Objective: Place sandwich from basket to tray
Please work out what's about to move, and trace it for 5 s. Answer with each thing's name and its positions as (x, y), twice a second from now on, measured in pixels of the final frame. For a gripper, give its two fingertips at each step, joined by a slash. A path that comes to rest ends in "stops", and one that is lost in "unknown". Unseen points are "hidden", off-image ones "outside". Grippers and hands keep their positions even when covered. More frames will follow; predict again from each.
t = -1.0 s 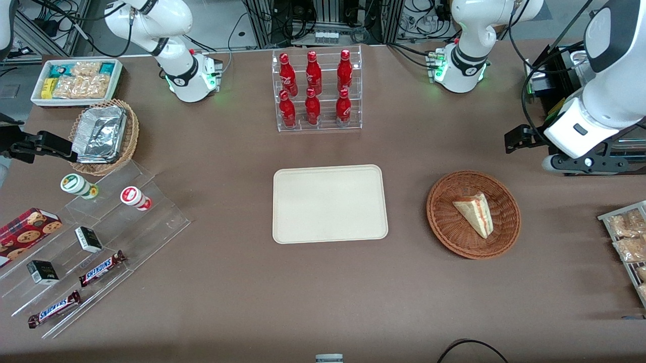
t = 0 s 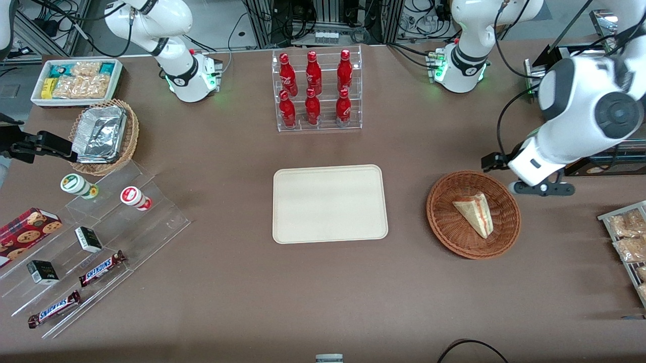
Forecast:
triangular sandwich: (475, 214) (475, 214) (475, 214) (475, 214) (475, 214) (475, 214) (476, 213) (466, 213) (416, 210) (357, 209) (339, 208)
gripper: (486, 170)/(519, 171) (474, 185)/(504, 184) (474, 201)/(496, 185) (472, 207)/(491, 189) (470, 213)/(488, 196) (468, 213)/(485, 196) (472, 205)/(479, 199) (467, 204)/(472, 201) (412, 194)/(417, 192) (354, 194)/(359, 193) (335, 195)/(339, 193)

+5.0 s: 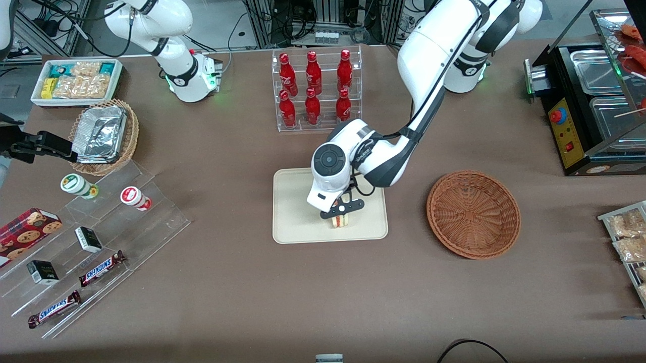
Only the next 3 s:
gripper: (334, 195)/(339, 193) (329, 194)/(333, 192) (322, 199)/(339, 192) (325, 195)/(352, 184) (369, 196)/(400, 183) (434, 193)/(468, 184) (478, 175)/(515, 169)

